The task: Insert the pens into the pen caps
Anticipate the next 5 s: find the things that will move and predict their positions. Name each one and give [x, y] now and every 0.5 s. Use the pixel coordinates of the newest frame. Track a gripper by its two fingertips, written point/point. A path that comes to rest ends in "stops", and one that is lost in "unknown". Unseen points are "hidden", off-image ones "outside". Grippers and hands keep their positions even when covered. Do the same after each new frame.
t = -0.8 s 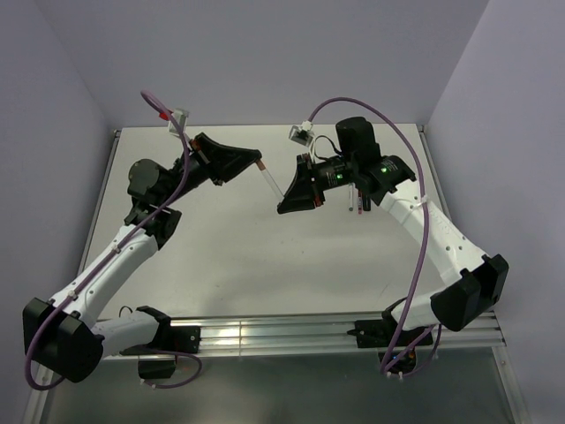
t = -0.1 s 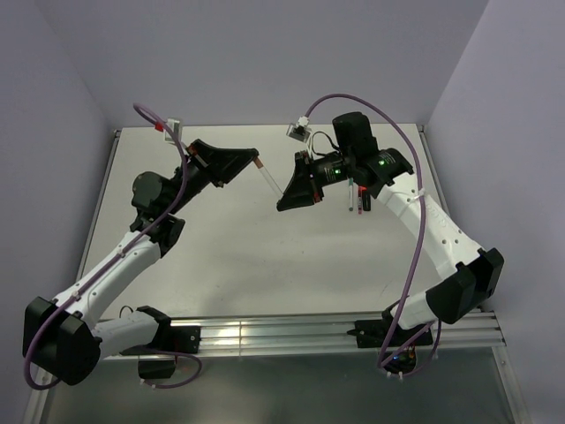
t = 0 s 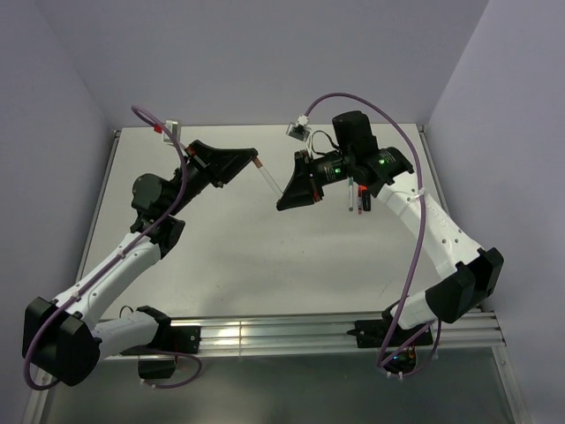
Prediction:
white pen with brown cap: [269, 178] [270, 177] [271, 176] [274, 177] [277, 180] [277, 180] [278, 179] [279, 175] [281, 167] [296, 163] [325, 184]
robot's left gripper: [257, 153]/[257, 153] [258, 151]/[258, 151] [261, 153]/[261, 153] [261, 154]/[261, 154] [265, 160]/[265, 160] [265, 160]/[265, 160] [265, 159]/[265, 159] [272, 156]/[272, 156] [274, 170]/[277, 171] [250, 156]/[261, 162] [247, 167]/[260, 172]
robot's right gripper: [276, 204]/[276, 203] [275, 202]/[275, 201] [276, 202]/[277, 201] [282, 197]/[283, 195] [285, 202]/[287, 200] [286, 202]/[287, 199] [285, 202]/[286, 200] [285, 205]/[286, 203] [280, 189]/[281, 186] [300, 187]/[302, 186] [327, 209]/[330, 209]

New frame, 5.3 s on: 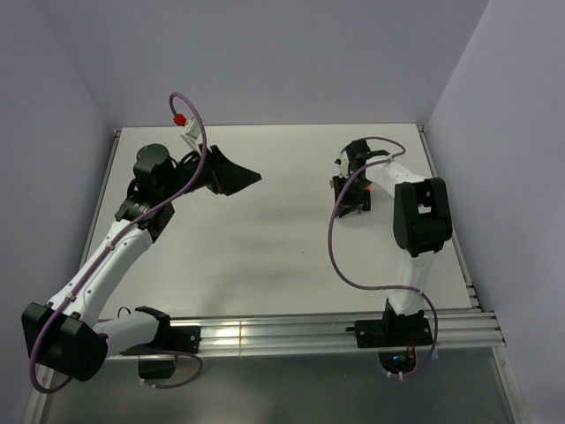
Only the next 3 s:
robot's left gripper: [246, 171]/[260, 175] [246, 172]/[260, 176] [247, 172]/[260, 176] [247, 172]/[260, 176] [245, 171]/[260, 174] [212, 174]/[233, 175] [190, 193]/[216, 197]
robot's right gripper: [336, 216]/[339, 216] [341, 206]/[344, 207] [341, 209]/[344, 209] [342, 208]/[350, 210] [342, 205]/[352, 206] [337, 177]/[362, 175] [332, 223]/[355, 212]

